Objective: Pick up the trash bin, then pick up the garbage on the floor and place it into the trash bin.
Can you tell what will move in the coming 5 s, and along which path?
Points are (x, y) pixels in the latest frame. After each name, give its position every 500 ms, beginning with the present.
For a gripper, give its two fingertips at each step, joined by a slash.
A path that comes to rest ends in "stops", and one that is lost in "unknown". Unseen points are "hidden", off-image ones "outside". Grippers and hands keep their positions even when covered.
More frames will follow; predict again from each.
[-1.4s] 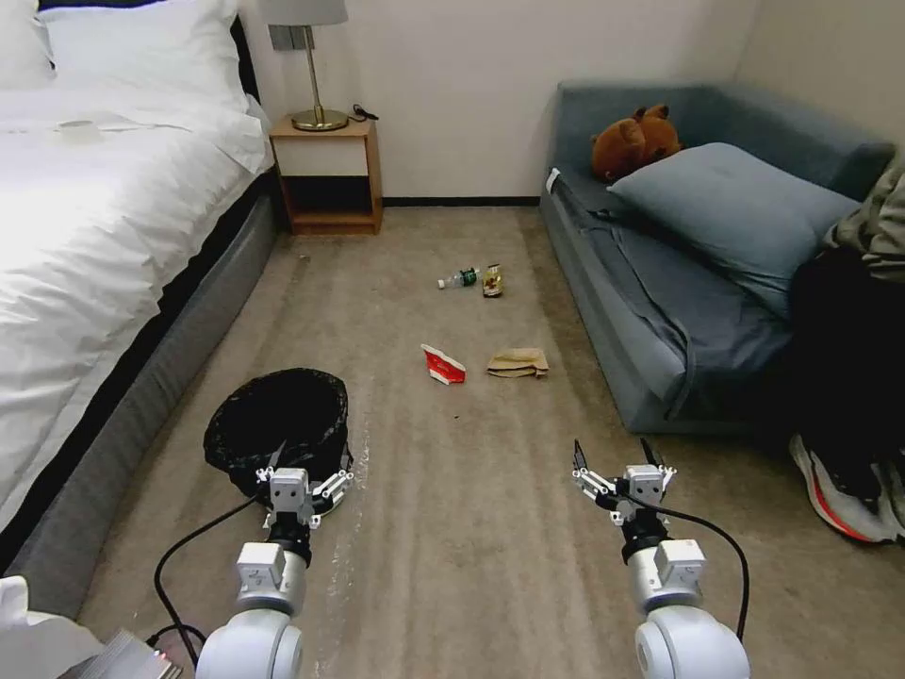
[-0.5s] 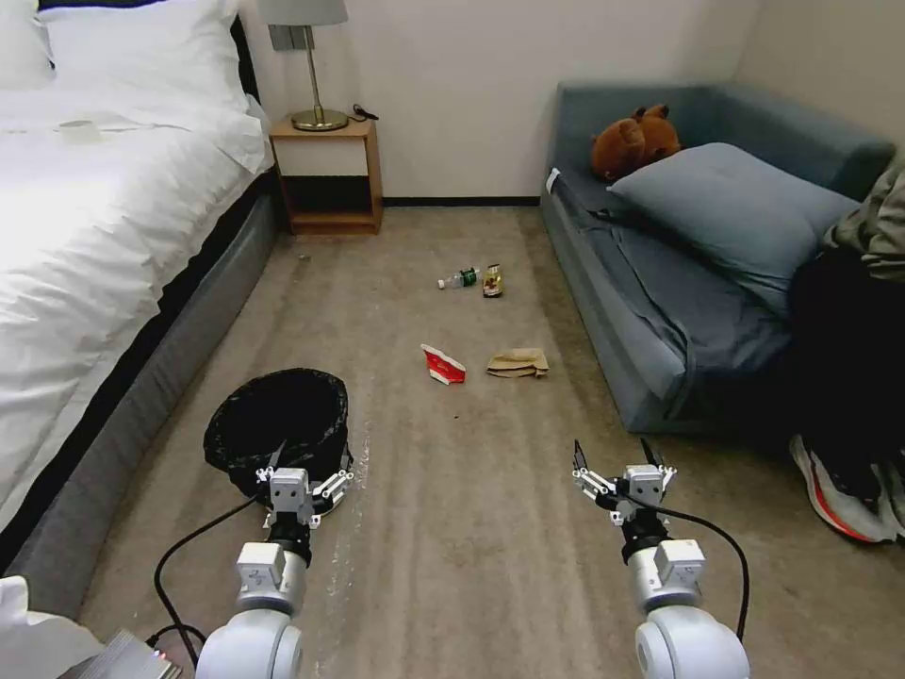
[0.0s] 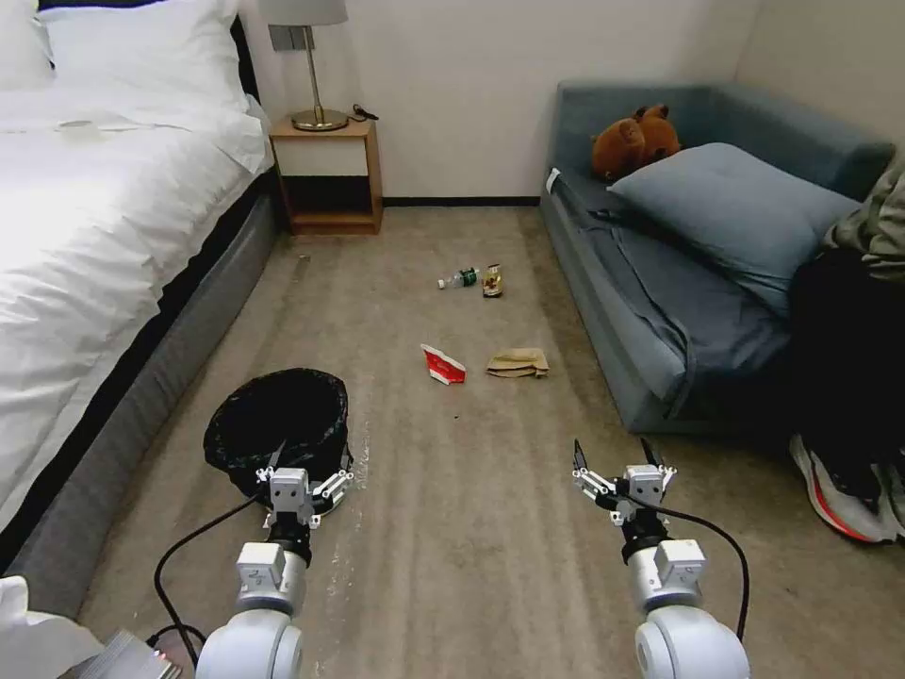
trash bin with black liner: (279, 444) (279, 444) (279, 444) (279, 444) (279, 444) (279, 444) (279, 444) (283, 442) (294, 441) (273, 432) (268, 426)
robot's left gripper: (286, 448)/(346, 449) (286, 448)/(346, 449) (282, 446)/(344, 448) (223, 410)/(287, 406) (205, 424)/(271, 416) (187, 468)/(244, 435) (207, 479)/(254, 442) (240, 470)/(263, 450) (248, 466)/(250, 465) (205, 444)/(207, 444) (195, 427)/(197, 426)
robot's right gripper: (641, 442)/(576, 444) (641, 442)/(576, 444) (645, 439)/(580, 441) (735, 400)/(665, 391) (723, 400)/(654, 392) (717, 408)/(648, 400) (717, 416)/(647, 409) (708, 420)/(639, 414) (709, 419)/(640, 413) (703, 409)/(636, 401) (687, 398)/(621, 396)

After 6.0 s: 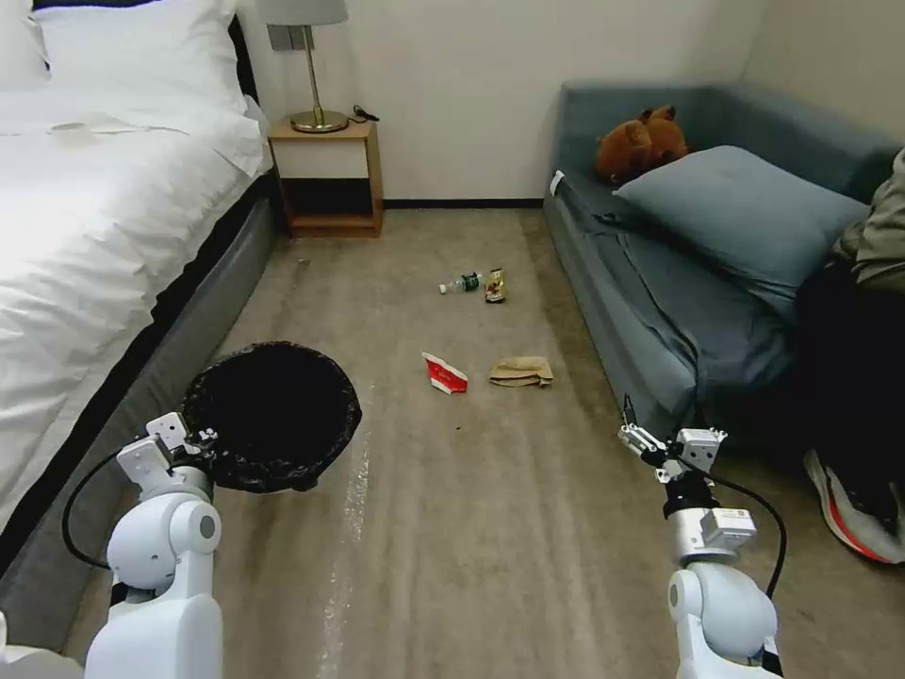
brown paper bag: (522, 372) (523, 379) (524, 385) (525, 392) (527, 401) (529, 413) (532, 426) (535, 440) (536, 455) (540, 471) (540, 489)
red and white paper carton: (445, 375) (445, 381) (445, 388) (445, 395) (445, 404) (444, 416) (445, 430) (444, 444) (444, 460) (444, 477) (443, 495)

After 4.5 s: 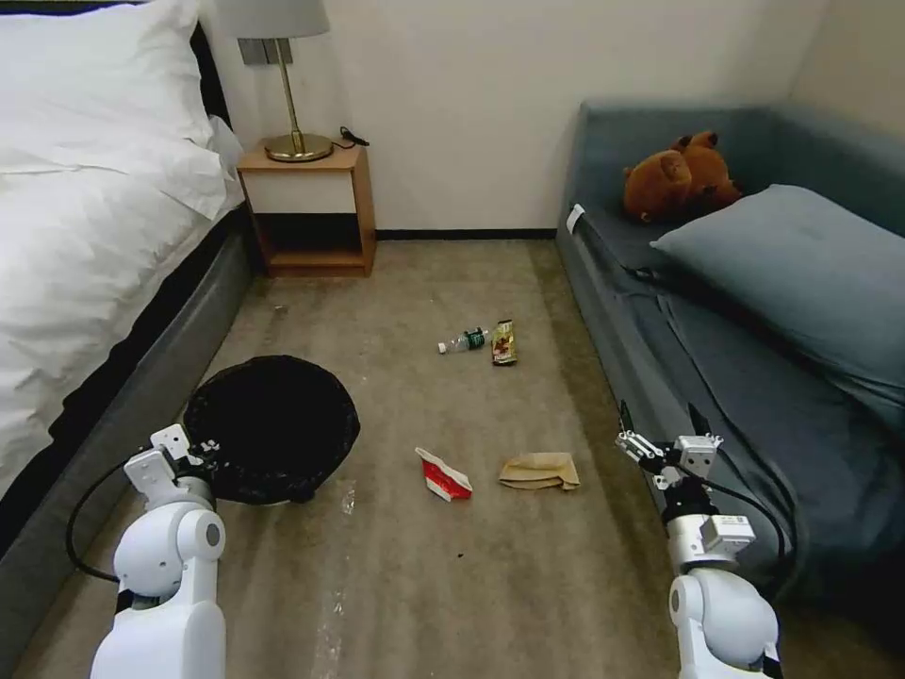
brown paper bag: (540, 471) (540, 489) (545, 510) (549, 530) (552, 551) (555, 565) stops
red and white paper carton: (444, 477) (443, 495) (443, 515) (443, 537) (443, 558) (443, 573) stops
robot's right gripper: (689, 407)/(623, 405) (691, 406)/(625, 404) (690, 407)/(625, 405) (688, 411)/(623, 409) (686, 412)/(622, 410) (690, 406)/(624, 406) (605, 425)/(568, 471) (613, 476)/(612, 533) (580, 498)/(584, 550) (569, 505)/(575, 556) (567, 516)/(573, 568)

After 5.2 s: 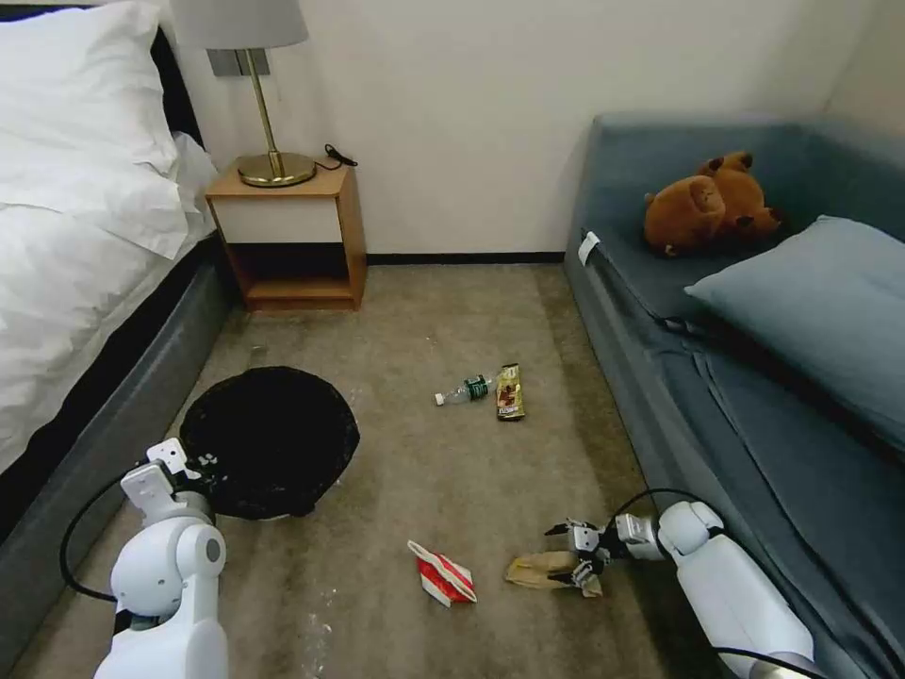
trash bin with black liner: (270, 443) (272, 440) (275, 438) (279, 437) (286, 438) (290, 437) (292, 438) stops
brown paper bag: (554, 572) (555, 563) (556, 554) (547, 516) (451, 397) (337, 349) (269, 374) (265, 384) (266, 386) (308, 454) (308, 461)
robot's left gripper: (200, 455)/(202, 454) (204, 452)/(206, 451) (205, 449)/(206, 448) (211, 450)/(213, 449) (221, 447)/(222, 447) (222, 445)/(223, 444) (228, 450)/(230, 449) stops
robot's right gripper: (550, 533)/(553, 578) (554, 540)/(555, 558) (556, 541)/(556, 541) (547, 494)/(547, 495) (465, 358)/(465, 359) (340, 336)/(340, 336) (287, 362)/(287, 363) (280, 384)/(279, 384) (283, 378)/(278, 386) (299, 364)/(275, 400) (314, 350)/(279, 404)

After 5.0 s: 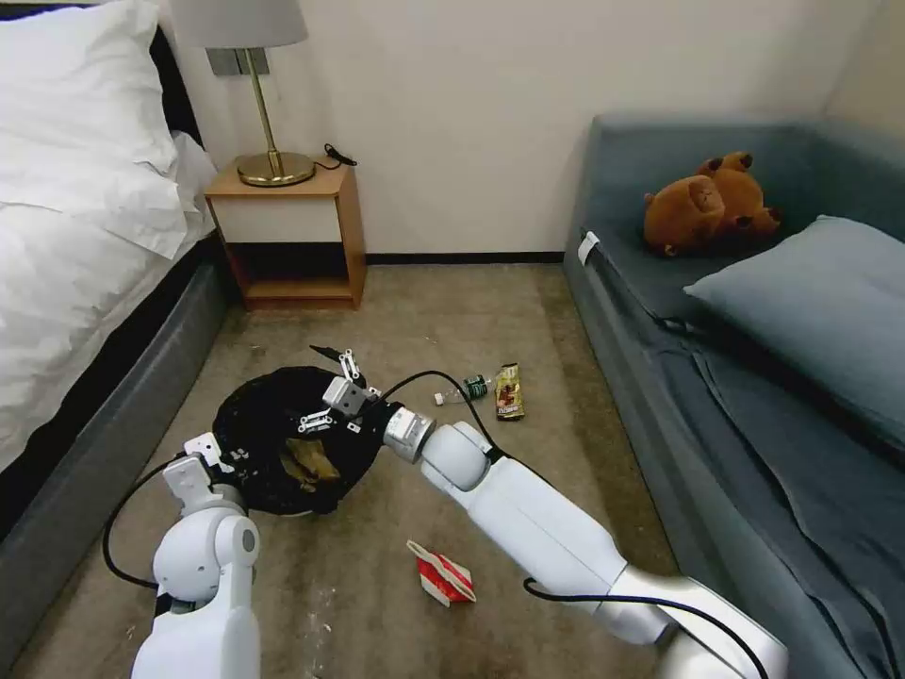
red and white paper carton: (444, 574) (444, 574) (444, 574) (444, 574) (444, 574) (444, 574) (445, 574) (448, 574) (451, 574) (452, 568) (457, 560)
robot's right gripper: (314, 350)/(279, 404) (392, 299)/(362, 346) (428, 337)/(411, 386) (434, 408)/(434, 463) (442, 473)/(445, 527) (441, 503)/(428, 552) (450, 523)/(431, 567) (458, 538)/(443, 584) (457, 541)/(446, 576) (454, 544)/(452, 550) (455, 535)/(455, 535)

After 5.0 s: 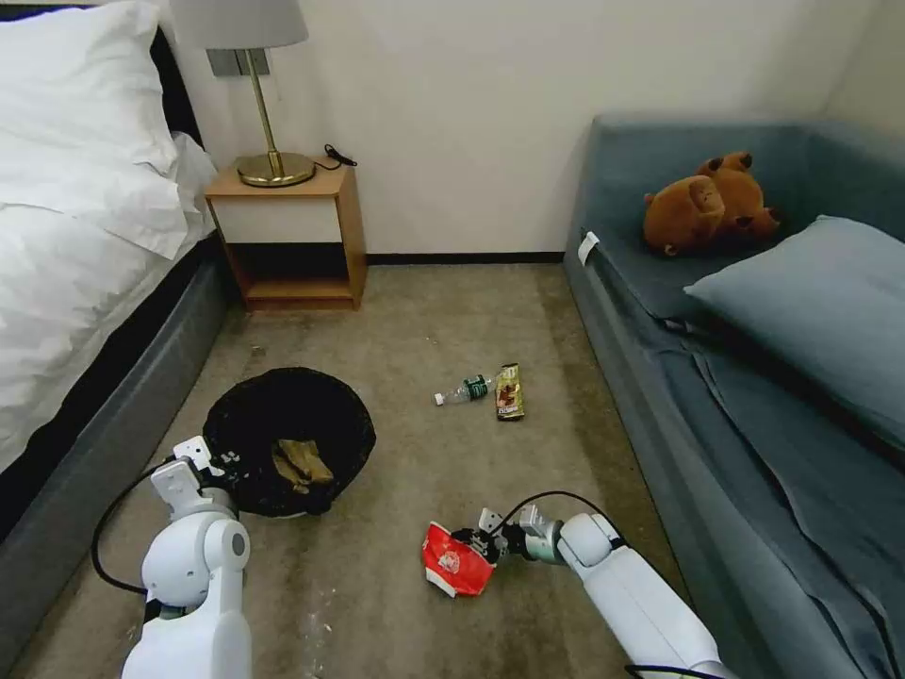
red and white paper carton: (457, 560) (471, 542) (473, 540) (476, 542) (479, 538) (478, 536) (478, 529) (478, 523) (469, 487) (436, 404) (406, 349)
robot's right gripper: (455, 535)/(455, 535) (453, 515)/(453, 515) (456, 512)/(453, 518) (469, 511)/(460, 540) (480, 493)/(467, 539) (484, 506)/(471, 552) (478, 514)/(471, 535) (475, 522)/(475, 522) (470, 508)/(469, 508) (436, 393)/(436, 393) (351, 364)/(351, 364)

